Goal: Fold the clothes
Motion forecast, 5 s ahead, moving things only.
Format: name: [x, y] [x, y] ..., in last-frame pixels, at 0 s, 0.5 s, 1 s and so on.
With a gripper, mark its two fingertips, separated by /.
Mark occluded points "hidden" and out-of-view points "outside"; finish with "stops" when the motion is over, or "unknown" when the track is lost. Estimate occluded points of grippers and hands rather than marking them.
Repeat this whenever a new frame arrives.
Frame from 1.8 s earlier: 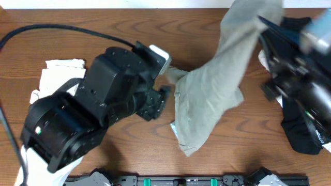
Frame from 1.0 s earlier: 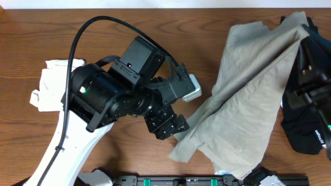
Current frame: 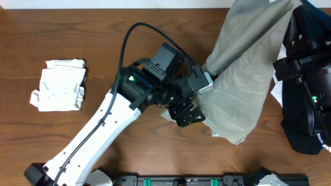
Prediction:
khaki shorts: [241, 75] [243, 80] [242, 75] [242, 76] [240, 74] [224, 77] [233, 93] [263, 114] [256, 107] [222, 78] [215, 68]
robot's left gripper: [194, 96]/[204, 120] [194, 99]/[204, 117] [199, 106]/[207, 121] [203, 105]/[211, 120] [207, 112]/[207, 112] [159, 82]/[160, 82] [112, 87]/[112, 88] [93, 85]/[94, 86] [117, 74]/[117, 75] [123, 79]/[124, 80] [149, 80]/[166, 91]
robot's right gripper: outside outside outside outside outside [306, 7]/[306, 7] [329, 45]/[329, 45] outside [316, 38]/[316, 38] outside outside

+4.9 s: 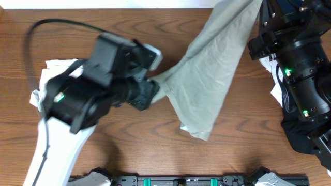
khaki shorts: [212, 67] [225, 72] [224, 72] [224, 72] [224, 72] [224, 72] [225, 73] [227, 73] [226, 74] [223, 77] [210, 92]
robot's left gripper: [144, 80]/[159, 89] [167, 91]/[181, 106] [178, 89]/[186, 106] [186, 87]/[193, 105] [184, 92]/[191, 109] [188, 91]/[196, 108] [195, 81]/[203, 100] [206, 88]/[210, 103] [205, 101]/[206, 102] [176, 90]/[176, 91] [128, 94]/[128, 95]
robot's right gripper: outside outside outside outside outside outside outside outside outside [269, 8]/[269, 8] [315, 45]/[315, 45]

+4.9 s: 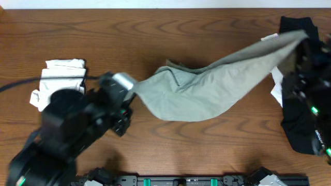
khaki shorts: [215, 85] [194, 119] [193, 110] [189, 88] [193, 81] [273, 124] [290, 131] [242, 92] [191, 52] [212, 69] [226, 75]
robot's left gripper: [136, 91]/[136, 92] [98, 109]/[99, 110] [103, 68]/[104, 69] [112, 40]/[113, 40] [95, 49]/[96, 49] [83, 82]/[84, 82] [98, 82]/[99, 83] [118, 82]/[119, 82] [139, 75]/[158, 90] [149, 73]/[164, 90] [164, 79]/[172, 101]
robot's right gripper: [304, 36]/[304, 36] outside [320, 71]/[320, 71] [300, 39]/[300, 39] [317, 45]/[317, 45] outside outside outside outside outside outside

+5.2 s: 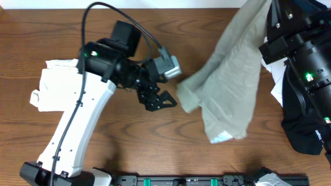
khaki shorts: [230, 78] [223, 71] [224, 73] [226, 73] [228, 73] [232, 74] [234, 76] [234, 77] [224, 86] [207, 104] [190, 95]
robot's left gripper: [170, 83]/[176, 106] [186, 95]/[189, 120] [189, 96]/[192, 120] [192, 85]/[196, 110] [195, 86]/[199, 107] [201, 88]/[204, 110] [211, 106]/[212, 112] [206, 110]/[206, 111] [164, 106]/[165, 107] [99, 110]/[100, 111] [132, 46]/[133, 46]
robot's right gripper: outside outside outside outside outside outside outside outside [300, 22]/[300, 22] outside [280, 13]/[280, 13]

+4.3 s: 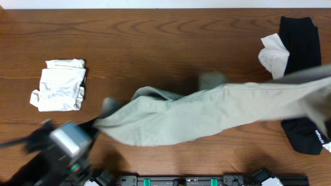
khaki shorts: [212, 107] [196, 98] [173, 72] [173, 67] [174, 65] stops
robot's left gripper: [108, 116]/[109, 117] [125, 67]/[126, 67] [116, 19]/[117, 19] [125, 19]/[125, 19] [102, 9]/[126, 14] [99, 37]/[124, 41] [93, 50]/[121, 53] [88, 58]/[118, 61] stops
robot's right gripper: outside [322, 36]/[322, 36] [256, 4]/[256, 4] [247, 13]/[247, 13] [235, 5]/[261, 9] [239, 25]/[268, 27] [249, 48]/[279, 53] [232, 85]/[252, 90] [227, 94]/[241, 99] [225, 89]/[237, 94] [229, 92]/[231, 93]

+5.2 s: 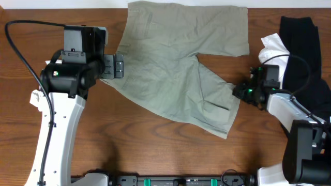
khaki shorts: [175, 64] [187, 68] [189, 68] [189, 68] [189, 68] [188, 72] [186, 76] [184, 79] stops
robot's left gripper: [90, 59]/[120, 61] [96, 59]/[125, 62] [98, 64]/[126, 67] [109, 82]/[134, 84] [115, 90]/[137, 91] [128, 98]/[129, 98] [120, 112]/[125, 112] [116, 116]/[126, 115] [104, 99]/[123, 95] [106, 115]/[129, 111] [114, 127]/[134, 116]
robot's right gripper: [235, 90]/[235, 90] [257, 83]/[257, 83] [261, 75]/[271, 84] [264, 81]/[276, 90] [264, 82]/[276, 91] [264, 82]/[276, 91] [264, 82]/[276, 91] [263, 83]/[276, 92] [262, 85]/[276, 94] [246, 102]/[265, 108] [228, 112]/[251, 113]

